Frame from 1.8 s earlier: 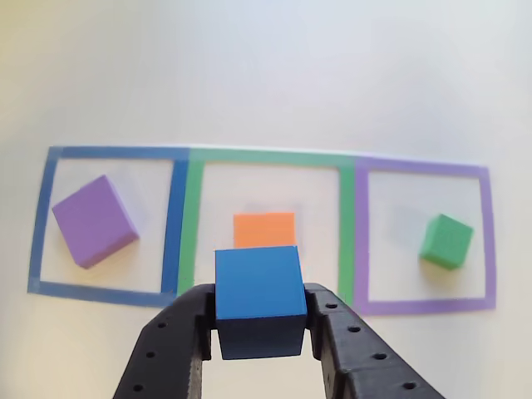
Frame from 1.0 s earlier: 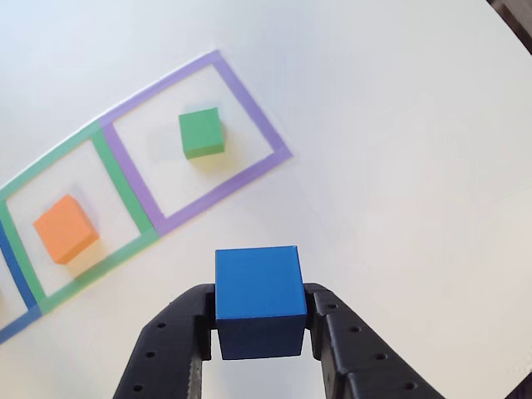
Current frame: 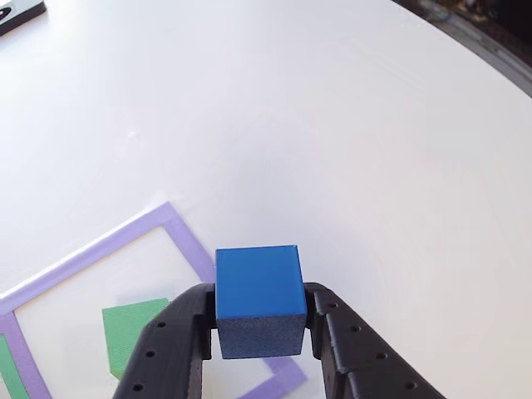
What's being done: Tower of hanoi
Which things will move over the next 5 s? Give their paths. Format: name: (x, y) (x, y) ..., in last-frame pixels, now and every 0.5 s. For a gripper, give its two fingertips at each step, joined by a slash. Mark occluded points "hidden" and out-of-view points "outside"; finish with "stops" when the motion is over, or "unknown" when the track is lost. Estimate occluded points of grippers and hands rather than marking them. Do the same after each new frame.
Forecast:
small blue cube: (260, 303) (260, 303) (260, 303) (257, 302) (255, 300) (259, 325) (269, 366) (322, 162) (374, 95) (433, 179) (472, 211)
orange block: hidden hidden hidden hidden hidden hidden hidden (136, 233) (178, 146) (167, 243) (149, 294)
green cube: (140, 342) (201, 366) (220, 378) (230, 362) (240, 346) (250, 353) (260, 377) (314, 172) (363, 106) (414, 196) (449, 237)
black two-finger gripper: (208, 288)/(309, 286) (208, 288)/(309, 286) (208, 288)/(309, 286) (199, 287)/(309, 286) (191, 287)/(308, 286) (170, 287)/(308, 286) (142, 288)/(308, 286) (262, 290)/(308, 286) (214, 287)/(308, 286) (68, 302)/(308, 286) (15, 312)/(308, 286)

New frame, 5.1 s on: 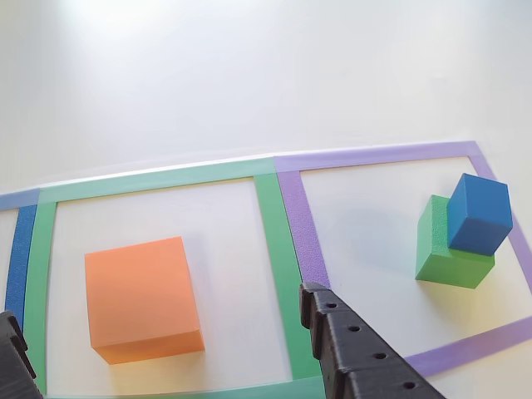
small blue cube: (479, 214) (498, 214) (521, 214) (527, 215) (530, 215) (530, 206) (530, 203) (530, 208) hidden hidden (505, 335)
orange block: (145, 302) (140, 309) (137, 310) (142, 315) (148, 316) (162, 303) (192, 290) (225, 273) stops
green cube: (455, 243) (474, 247) (495, 249) (516, 251) (530, 252) (530, 246) (530, 244) (530, 263) (530, 337) (525, 387) (488, 339)
black two-finger gripper: (9, 314)/(308, 286) (0, 317)/(308, 286) (0, 317)/(308, 286) (5, 315)/(308, 286) (15, 312)/(308, 286) (51, 302)/(308, 286) (108, 291)/(308, 286) (143, 288)/(311, 286) stops

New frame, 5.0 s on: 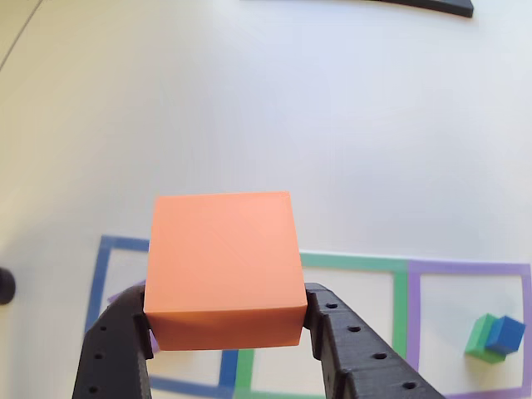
small blue cube: (505, 335) (476, 253) (511, 244) hidden hidden hidden hidden hidden hidden (530, 335) (470, 303)
orange block: (225, 273) (225, 273) (225, 273) (225, 273) (225, 273) (225, 273) (225, 271) (224, 272) (213, 271) (187, 255) hidden
green cube: (488, 339) (463, 259) (495, 247) hidden hidden hidden hidden hidden hidden (520, 336) (460, 307)
black two-finger gripper: (143, 288)/(311, 286) (143, 288)/(311, 286) (143, 288)/(311, 286) (143, 288)/(311, 286) (143, 288)/(311, 286) (143, 288)/(311, 286) (143, 288)/(311, 286) (118, 291)/(310, 286) (117, 294)/(309, 286) (209, 290)/(308, 286) (215, 289)/(308, 286)

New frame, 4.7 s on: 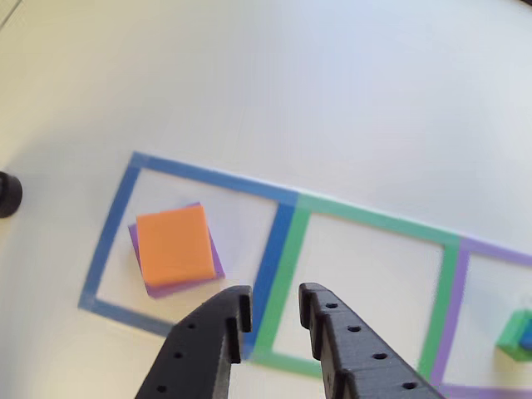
small blue cube: (530, 335) (429, 281) (326, 227) (223, 173) (200, 216) (177, 258) (154, 301) (193, 317) (222, 328) (228, 319) (251, 298)
green cube: (520, 336) (420, 287) (320, 239) (220, 190) (199, 238) (178, 286) (157, 334) (191, 355) (216, 368) (222, 359) (242, 339)
black two-finger gripper: (245, 288)/(308, 286) (195, 290)/(308, 286) (145, 291)/(308, 286) (96, 293)/(308, 286) (65, 302)/(308, 286) (34, 311)/(308, 286) (3, 321)/(308, 286) (15, 315)/(308, 286) (41, 307)/(308, 286) (107, 292)/(308, 286) (178, 287)/(308, 286)

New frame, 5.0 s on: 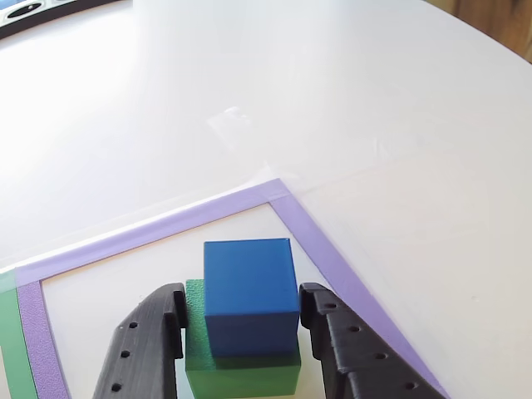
small blue cube: (251, 298) (256, 299) (261, 299) (261, 299) (261, 299) (261, 299) (261, 299) (261, 300) (260, 301) (250, 295) (198, 262)
orange block: hidden hidden hidden hidden (87, 182) (65, 191) hidden hidden hidden hidden hidden
green cube: (242, 339) (282, 367) (320, 393) (343, 346) (395, 216) (431, 202) (511, 254) hidden hidden hidden hidden
black two-finger gripper: (178, 287)/(308, 286) (193, 287)/(309, 286) (207, 288)/(311, 286) (207, 288)/(311, 286) (207, 288)/(311, 286) (207, 288)/(311, 286) (207, 288)/(311, 286) (206, 287)/(311, 286) (205, 287)/(310, 286) (208, 287)/(310, 286) (227, 288)/(309, 286)

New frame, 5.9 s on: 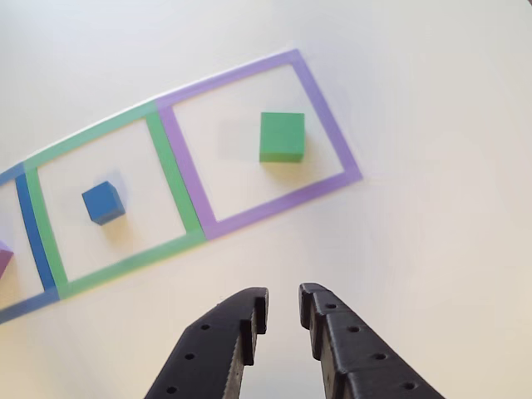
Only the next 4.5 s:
small blue cube: (104, 203) (30, 268) hidden hidden hidden hidden hidden hidden hidden hidden
green cube: (282, 138) (190, 161) (159, 217) (168, 296) (161, 318) (162, 335) (176, 342) (205, 347) (237, 358) (244, 361)
black two-finger gripper: (262, 290)/(308, 286) (142, 293)/(308, 286) (59, 305)/(308, 286) (1, 322)/(308, 286) (0, 322)/(308, 286) (16, 316)/(308, 286) (57, 301)/(308, 286) (125, 290)/(308, 286) (170, 287)/(308, 286) (177, 287)/(308, 286)

